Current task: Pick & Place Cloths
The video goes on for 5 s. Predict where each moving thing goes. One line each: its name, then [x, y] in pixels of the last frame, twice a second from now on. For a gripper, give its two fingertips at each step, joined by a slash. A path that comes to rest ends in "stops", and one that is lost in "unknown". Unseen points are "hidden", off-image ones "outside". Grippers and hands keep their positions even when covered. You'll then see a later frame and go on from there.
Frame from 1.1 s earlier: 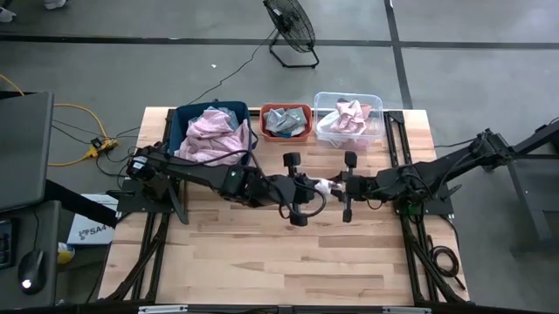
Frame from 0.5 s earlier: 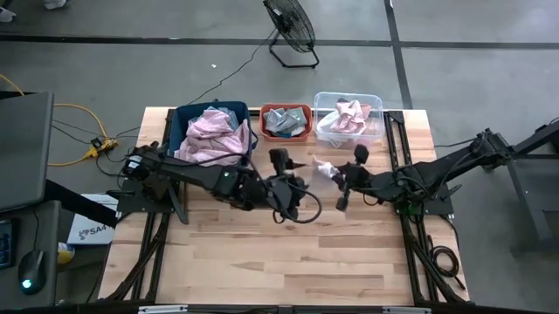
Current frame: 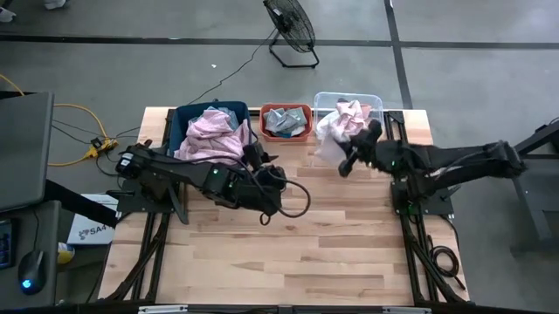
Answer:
pale pink cloth: [332, 140] [345, 117] [349, 116] [346, 125] [343, 128] [343, 129] [343, 126] stops
robot's left gripper: [278, 155]/[284, 172] [272, 157]/[277, 169] [261, 165]/[267, 176] [261, 180]/[265, 192] [258, 181]/[263, 193] [258, 181]/[263, 193] [258, 182]/[263, 194] [256, 176]/[262, 187] stops
robot's right gripper: [333, 141]/[334, 140] [349, 99]/[350, 98] [358, 89]/[360, 89] [342, 113]/[343, 113] [342, 114]/[343, 113] [337, 123]/[339, 123] [331, 119]/[343, 116] [338, 113]/[353, 106] [355, 139]/[366, 125] [353, 175]/[352, 157] [355, 202]/[344, 181]

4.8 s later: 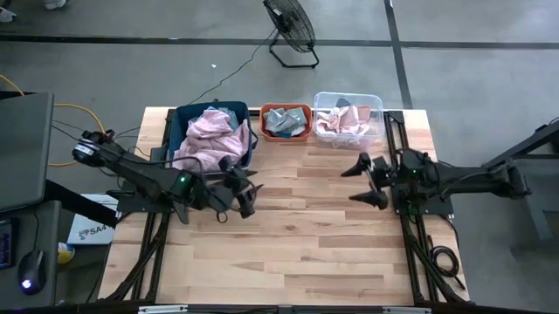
robot's left gripper: [258, 173]/[263, 185] [241, 171]/[245, 182] [227, 168]/[229, 178] [220, 165]/[222, 176] [217, 158]/[221, 168] [216, 159]/[221, 167] [217, 173]/[218, 184] [215, 192]/[211, 204] [213, 207]/[207, 218] stops
robot's right gripper: [348, 193]/[341, 173] [361, 201]/[350, 180] [360, 199]/[350, 177] [361, 199]/[352, 178] [355, 198]/[349, 176] [353, 194]/[349, 172] stops

